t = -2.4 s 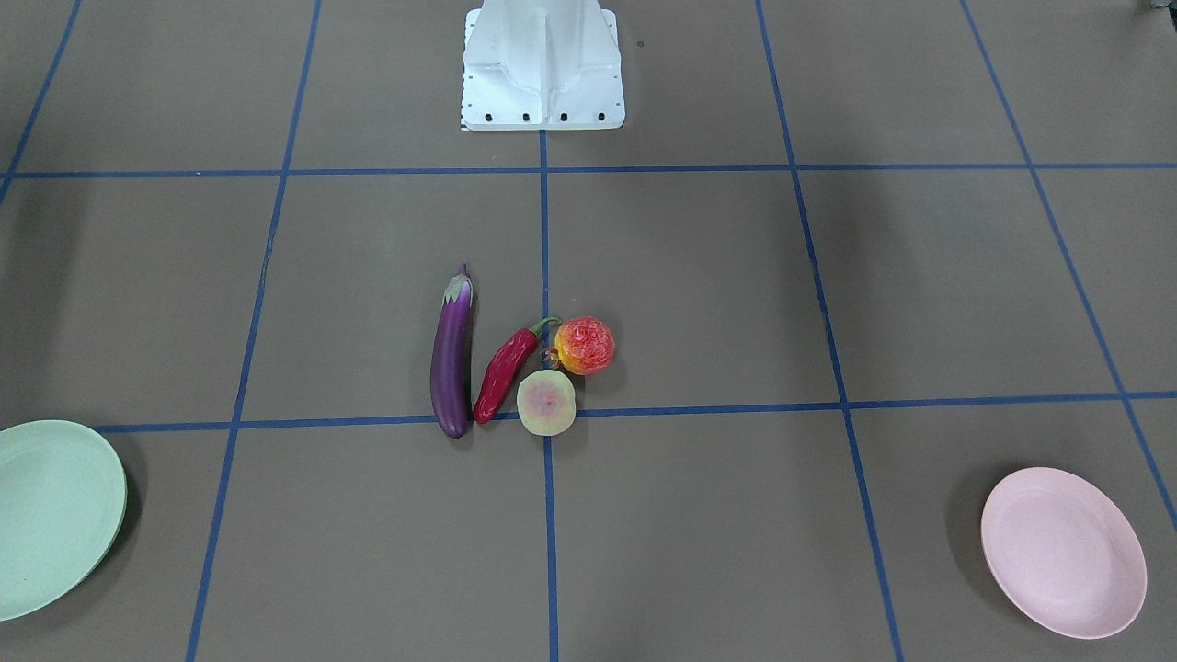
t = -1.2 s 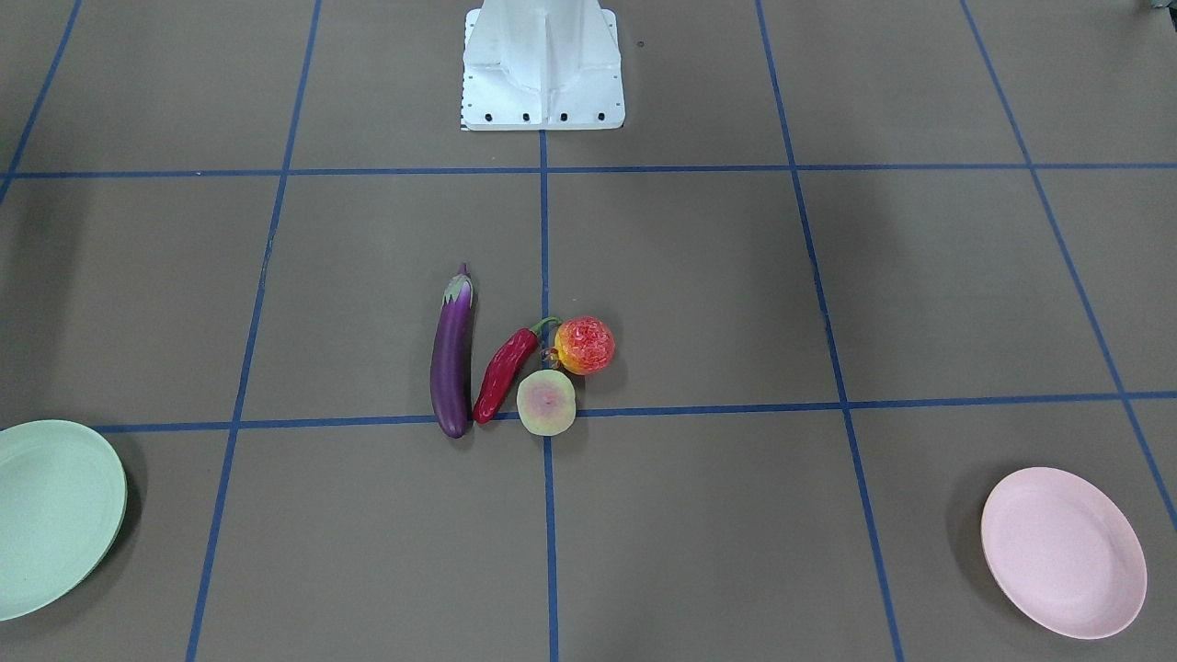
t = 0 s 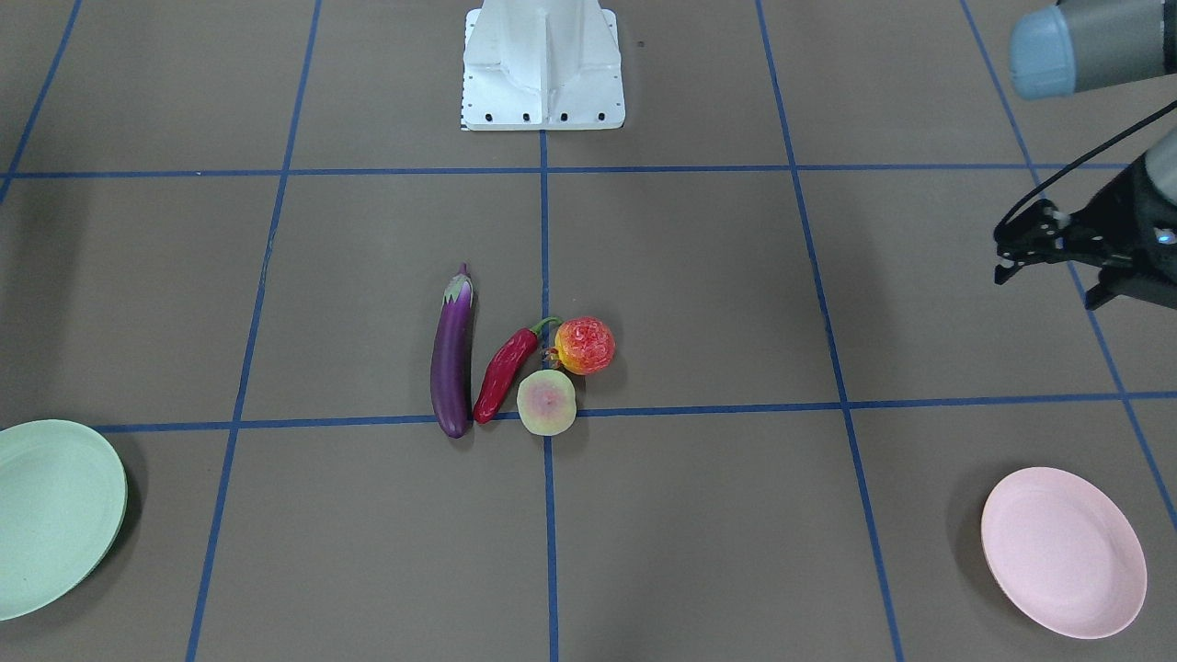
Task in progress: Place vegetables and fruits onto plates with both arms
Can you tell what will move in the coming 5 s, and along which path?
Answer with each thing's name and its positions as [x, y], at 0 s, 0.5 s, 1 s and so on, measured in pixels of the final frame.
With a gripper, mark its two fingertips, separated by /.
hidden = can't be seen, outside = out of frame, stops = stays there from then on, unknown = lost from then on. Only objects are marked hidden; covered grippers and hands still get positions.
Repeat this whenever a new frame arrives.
robot's left gripper: [1022, 298]/[940, 279] [809, 262]/[734, 256] [707, 292]/[638, 290] [628, 321]/[561, 322] [606, 325]/[538, 327] [567, 329]/[499, 330] [552, 334]/[486, 334] [539, 333]/[474, 332] [526, 347]/[461, 348] [530, 354]/[468, 355] [526, 359]/[481, 360]

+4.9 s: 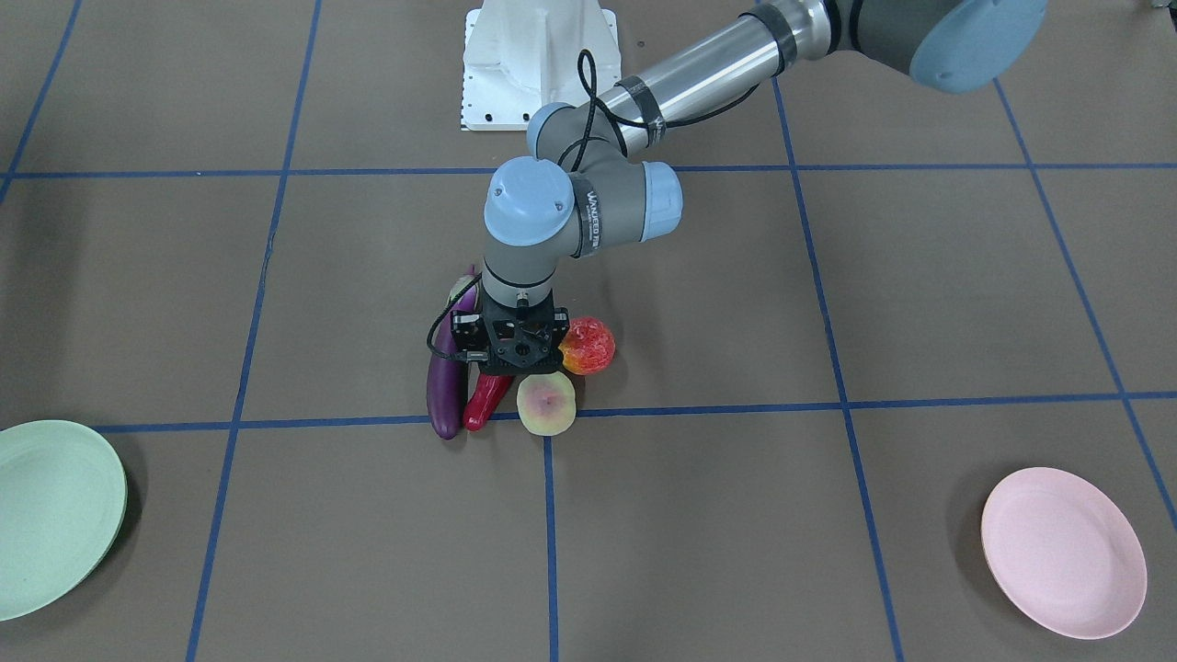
red chili pepper: [495, 381] [496, 384] [498, 388] [537, 404] [578, 421] [637, 436] [758, 442] [878, 449] [966, 463] [1021, 485] [1069, 508]
robot's left gripper: [525, 358]/[480, 359] [526, 361]/[484, 363] [512, 361]/[483, 361] [507, 362]/[476, 363] [553, 387]/[519, 390] [652, 381]/[616, 383] [809, 375]/[775, 375] [917, 402]/[883, 401] [989, 430]/[953, 429] [1047, 453]/[1011, 452] [1079, 469]/[1043, 469]
robot's right gripper: outside outside outside outside outside outside [10, 331]/outside [217, 326]/[137, 332] [389, 302]/[306, 304] [535, 294]/[455, 289] [604, 320]/[530, 315]

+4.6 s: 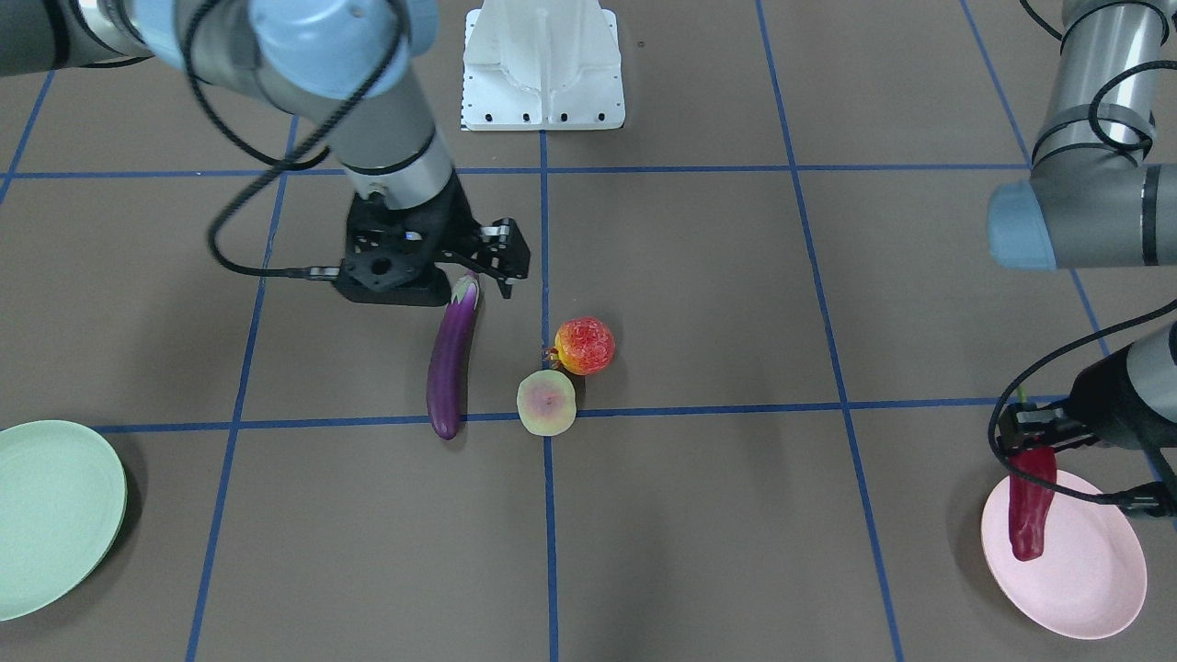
red chili pepper: [1032, 489] [1078, 512] [1098, 522] [1103, 525] [1107, 528] [1108, 529] [1104, 529] [1080, 524] [1071, 524] [1077, 527] [1081, 530]
red pomegranate: [583, 346] [583, 346] [583, 346] [583, 346] [583, 346] [585, 347] [589, 347] [602, 342] [596, 355] [570, 383] [518, 419]
robot's left gripper: [1055, 457]/[1019, 456] [1086, 472]/[1050, 473] [1107, 487]/[1070, 487] [1113, 489]/[1075, 489] [1114, 489]/[1076, 489] [1115, 490]/[1077, 490] [1119, 493]/[1082, 494] [1104, 493]/[1068, 494] [1072, 491]/[1037, 492] [1080, 503]/[1022, 513] [1075, 522]/[995, 537]
robot's right gripper: [556, 297]/[477, 291] [610, 325]/[538, 321] [613, 330]/[544, 326] [617, 340]/[548, 337] [620, 347]/[553, 345] [620, 350]/[555, 349] [619, 353]/[564, 352] [636, 344]/[580, 345] [641, 348]/[580, 349] [616, 381]/[550, 379] [521, 448]/[443, 444]

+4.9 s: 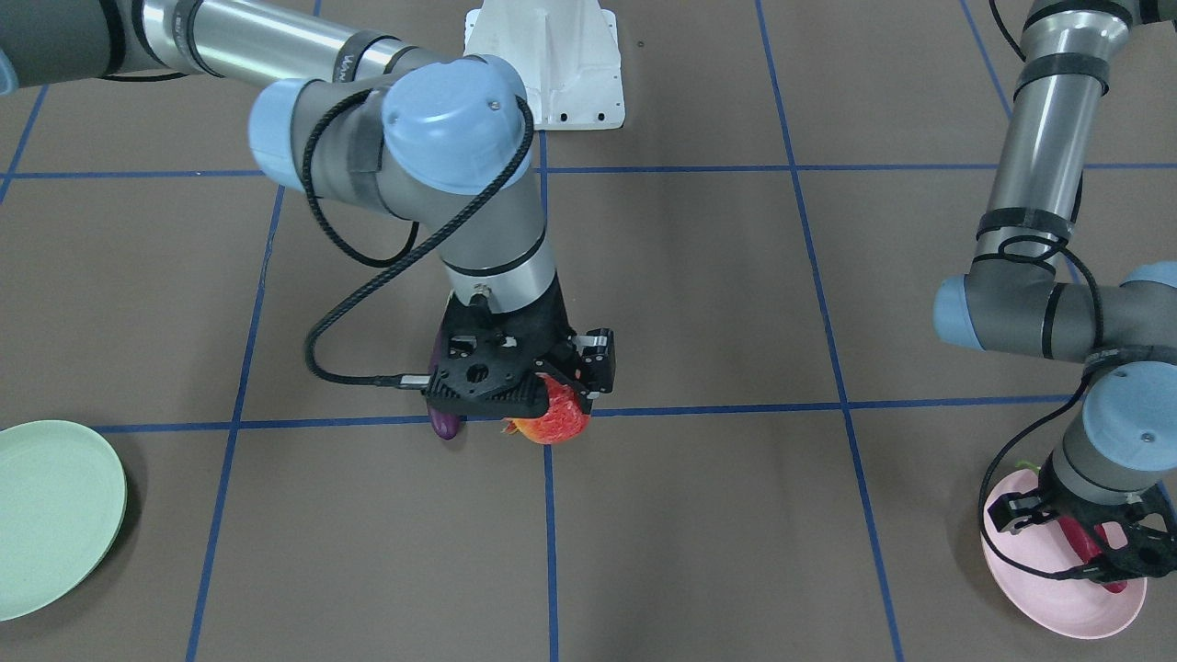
red pomegranate: [548, 408] [298, 500] [161, 536] [88, 540] [16, 544] [45, 515] [65, 498] [71, 493] stops
robot's left gripper: [1080, 521]/[1001, 536] [1019, 481]/[936, 498] [873, 349]/[791, 371] [676, 270]/[602, 291] [601, 244]/[533, 262] [551, 236]/[484, 252] [501, 263]/[435, 277] [471, 270]/[406, 281] [470, 288]/[403, 292] [484, 313]/[421, 310] [489, 318]/[430, 314]
robot's right gripper: [540, 439]/[464, 435] [336, 509]/[243, 511] [85, 551]/outside outside [52, 525]/outside [81, 500]/[3, 519] [105, 489]/[16, 511] [69, 497]/outside [30, 493]/outside [37, 476]/outside [48, 448]/outside

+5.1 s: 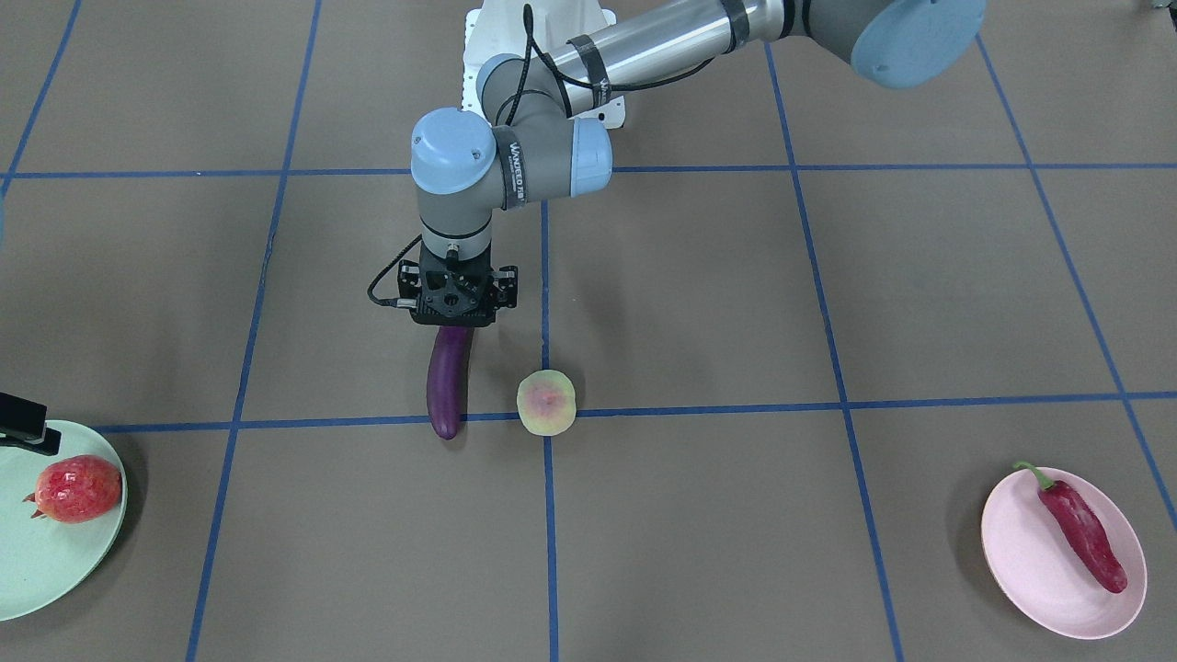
purple eggplant: [449, 357] [445, 359] [442, 360] [438, 362] [553, 424] [676, 491] [836, 542] [946, 562] [987, 565] [1027, 568] [1037, 567]
robot's left gripper: [489, 317]/[430, 313] [480, 312]/[433, 309] [469, 308]/[442, 307] [455, 309]/[431, 307] [502, 335]/[474, 336] [631, 403]/[602, 407] [821, 457]/[791, 460] [985, 485]/[954, 488] [1016, 487]/[986, 492] [1021, 489]/[990, 494] [1026, 490]/[995, 495]
robot's right gripper: [49, 446]/outside [62, 441]/outside [96, 429]/[4, 440] [194, 416]/[104, 422] [281, 398]/[193, 403] [369, 393]/[282, 398] [473, 401]/[390, 402] [545, 405]/[466, 407] [578, 396]/[503, 398] [581, 403]/[511, 406] [580, 403]/[511, 407]

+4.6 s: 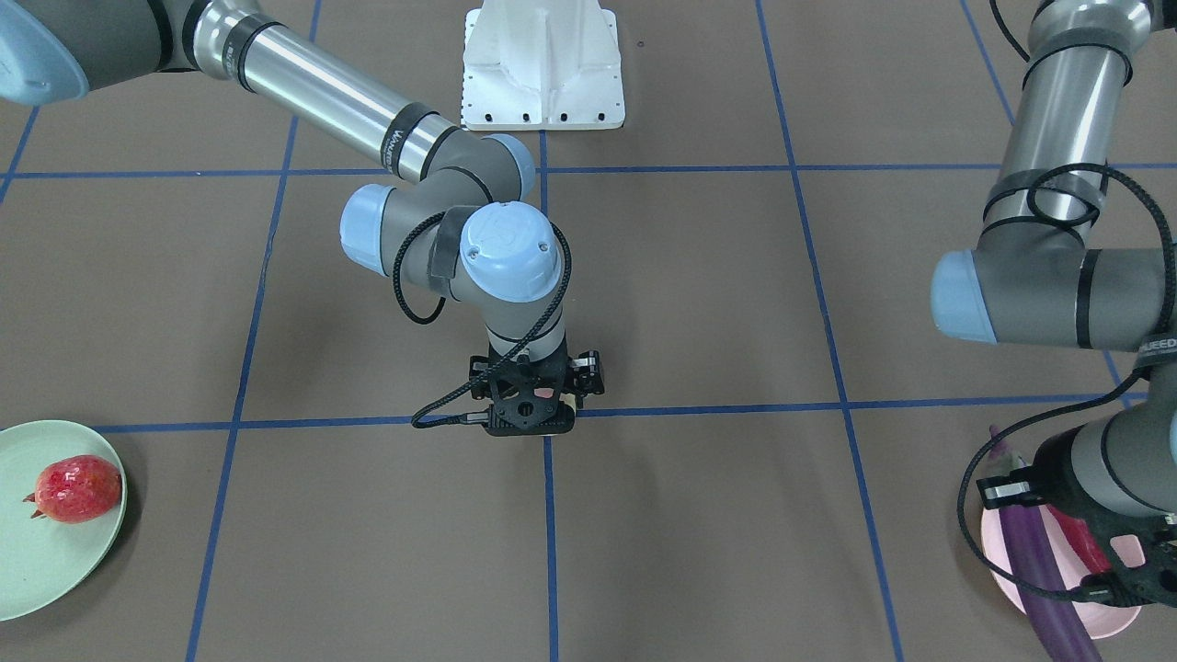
pale yellow-pink peach: hidden hidden [546, 403] [542, 414] [537, 425] [496, 441] [333, 471] [170, 502] hidden hidden hidden
robot's left gripper: [1022, 489]/[991, 494] [1028, 491]/[997, 496] [1027, 488]/[997, 493] [1023, 480]/[994, 484] [1049, 481]/[1019, 486] [1077, 491]/[1021, 499] [1093, 497]/[1005, 508] [1074, 493]/[984, 503] [1082, 487]/[990, 494] outside/[1096, 431] outside/[1141, 352]
robot's right gripper: [580, 405]/[510, 408] [580, 404]/[512, 407] [580, 406]/[526, 410] [593, 407]/[534, 413] [581, 421]/[519, 428] [560, 436]/[496, 441] [443, 469]/[373, 478] [244, 496]/[167, 513] [34, 510]/outside outside outside

